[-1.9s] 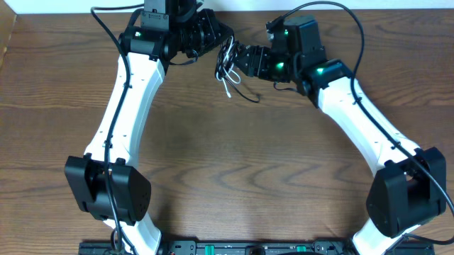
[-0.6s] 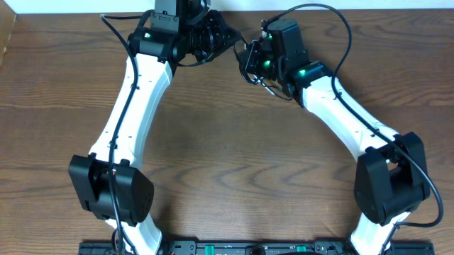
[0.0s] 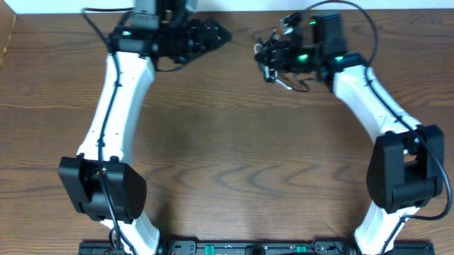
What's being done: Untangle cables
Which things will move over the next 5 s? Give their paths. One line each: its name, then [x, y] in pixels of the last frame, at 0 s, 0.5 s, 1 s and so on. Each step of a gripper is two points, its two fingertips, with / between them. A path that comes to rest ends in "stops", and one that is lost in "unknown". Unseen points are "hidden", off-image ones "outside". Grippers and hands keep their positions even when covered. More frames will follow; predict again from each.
black cable: [275, 65] [271, 50] [272, 51] [274, 53] [266, 53] [251, 52] [237, 51] [236, 55] [244, 61] [254, 66] [255, 63]
white cable: [268, 65] [261, 48] [265, 51] [268, 54] [262, 55] [248, 54] [235, 54] [235, 57] [244, 63] [256, 67] [255, 64]
robot's left gripper: [203, 46]/[225, 35] [205, 40]/[224, 35] [240, 53]/[252, 50] [260, 50]/[269, 47] [250, 50]/[251, 49] [230, 46]/[231, 45] [217, 52]/[218, 51] [223, 64]/[225, 63] [236, 67]/[237, 66] [243, 68]/[244, 67] [231, 65]/[232, 64]
robot's right gripper: [259, 55]/[259, 55] [262, 49]/[262, 49] [261, 53]/[261, 53] [261, 52]/[261, 52] [272, 46]/[272, 46] [301, 68]/[301, 68] [258, 65]/[267, 63] [234, 68]/[245, 64] [241, 73]/[252, 70] [260, 64]/[261, 64] [275, 42]/[275, 42]

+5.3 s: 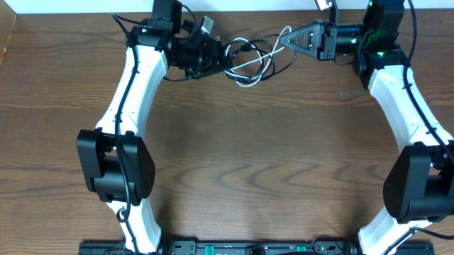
black cable: [255, 60] [240, 65] [238, 65] [238, 67] [238, 69] [238, 69] [239, 76] [239, 72] [235, 72] [230, 73] [228, 74]
white cable: [253, 62] [236, 64] [234, 63] [234, 66] [234, 69] [235, 70] [238, 76] [238, 70] [236, 69] stops
robot's left gripper: [229, 65]/[231, 65] [215, 69]/[217, 68] [214, 72]/[216, 71] [214, 75]/[216, 74] [218, 76]/[220, 75] [218, 75]/[220, 75] [218, 79]/[220, 78] [220, 79]/[221, 78] [220, 78]/[221, 77] [219, 78]/[220, 77] [227, 78]/[228, 77]
robot's right gripper: [281, 41]/[281, 41] [312, 23]/[312, 23] [244, 65]/[248, 65] [225, 87]/[232, 80] [222, 85]/[228, 78] [225, 78]/[225, 78] [248, 55]/[248, 55] [252, 74]/[262, 72] [238, 79]/[249, 79] [239, 75]/[245, 76] [241, 74]/[242, 75]

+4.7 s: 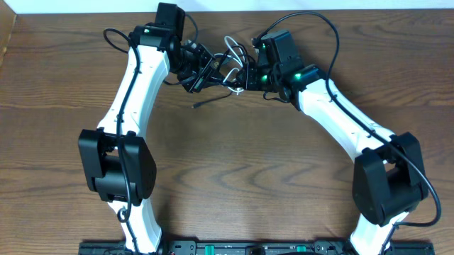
black cable: [228, 74] [238, 74] [258, 74] [248, 79] [245, 82] [258, 97] [271, 105] [275, 105] [273, 105] [253, 100] [241, 97]
white cable: [233, 67] [242, 70] [259, 78] [247, 84] [243, 87] [254, 99] [269, 106] [275, 106] [272, 107] [254, 102] [243, 98]
robot's left gripper: [223, 80]/[224, 79] [229, 78]/[230, 77] [211, 82]/[226, 74] [221, 71]/[236, 67] [222, 70]/[237, 67] [232, 73]/[247, 73] [235, 74]/[248, 74] [220, 67]/[234, 67] stops
robot's right gripper: [237, 76]/[244, 77] [242, 74]/[242, 74] [259, 71]/[259, 71] [250, 77]/[250, 77] [249, 78]/[249, 78] [248, 65]/[248, 65] [248, 62]/[248, 62] [269, 90]/[275, 90] [272, 110]/[282, 109] [266, 106]/[266, 106] [276, 66]/[276, 66]

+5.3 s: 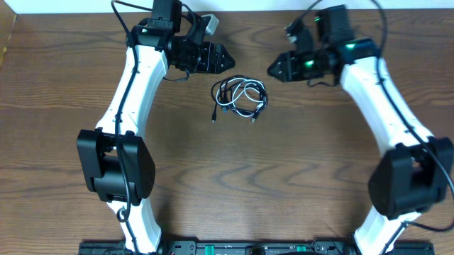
black cable: [238, 97] [238, 97] [236, 100] [245, 99] [253, 98] [261, 96] [262, 88] [244, 77] [233, 94] [244, 105] [256, 115]
white cable: [240, 96] [240, 96] [238, 99] [245, 98] [253, 96] [260, 94] [260, 88] [241, 78] [235, 89] [244, 102] [254, 116]
robot's left gripper: [217, 63]/[234, 64] [216, 62]/[233, 62] [215, 62]/[233, 62] [217, 63]/[236, 64] [222, 63]/[240, 66] [230, 65]/[246, 70] [236, 62]/[250, 69] [242, 49]/[255, 53] [247, 41]/[260, 39] [232, 50]/[248, 48] [213, 54]/[230, 50]
robot's right gripper: [268, 72]/[278, 71] [262, 96]/[268, 96] [260, 102]/[260, 102] [260, 75]/[260, 75] [253, 81]/[253, 81] [261, 64]/[261, 64] [258, 60]/[258, 60] [247, 61]/[247, 61] [250, 73]/[250, 73] [276, 79]/[291, 79] [268, 102]/[275, 99]

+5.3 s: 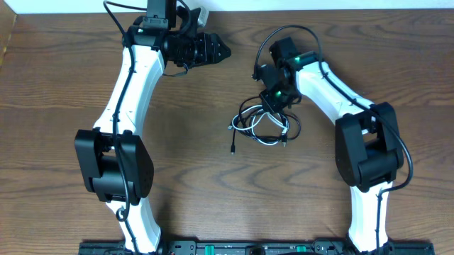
black cable: [265, 123] [259, 123] [254, 124] [253, 124] [263, 111] [267, 105] [267, 105] [269, 104] [267, 106] [266, 106] [263, 95]
white cable: [261, 125] [254, 123] [248, 123] [251, 124] [262, 111] [266, 105] [265, 105] [268, 104] [265, 105] [263, 105] [257, 94]
robot's left gripper: [212, 56]/[230, 53] [211, 57]/[229, 54] [210, 57]/[228, 54] [209, 59]/[227, 56] [218, 58]/[236, 58] [223, 58]/[241, 60] stops
robot's right gripper: [264, 109]/[268, 106] [256, 114]/[263, 109] [258, 115]/[266, 110] [266, 116]/[266, 116] [277, 82]/[277, 82] [282, 89]/[289, 88] [276, 101]/[281, 100] [284, 95]/[293, 94] [289, 105]/[298, 105] [281, 114]/[287, 115] [278, 112]/[278, 112]

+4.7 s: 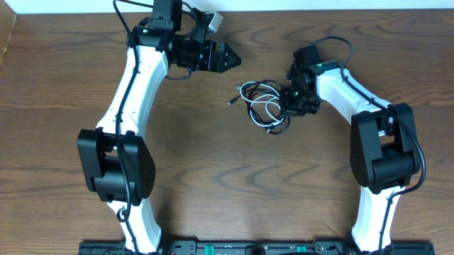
black cable: [266, 106] [261, 89] [278, 63] [295, 68] [289, 72] [274, 73] [275, 58] [272, 59] [270, 62] [268, 73] [265, 84]
white cable: [262, 106] [254, 87] [262, 64] [263, 72] [258, 85] [252, 94] [262, 86] [260, 92] [261, 100] [252, 98] [243, 97]
robot's left gripper: [222, 59]/[240, 61] [223, 58]/[241, 60] [229, 59]/[245, 61] [208, 65]/[231, 62] [209, 60]/[221, 58] [223, 61]/[241, 61] [237, 64]/[256, 69] [252, 69]/[274, 63] [264, 74]/[265, 73] [245, 66]/[246, 66] [244, 63]/[244, 62]
robot's right gripper: [283, 112]/[284, 112] [278, 80]/[278, 80] [280, 61]/[280, 61] [300, 60]/[300, 60] [327, 58]/[327, 58] [295, 42]/[295, 42] [285, 30]/[285, 30] [282, 28]/[282, 28] [284, 34]/[284, 34] [306, 39]/[337, 49] [271, 66]/[295, 63]

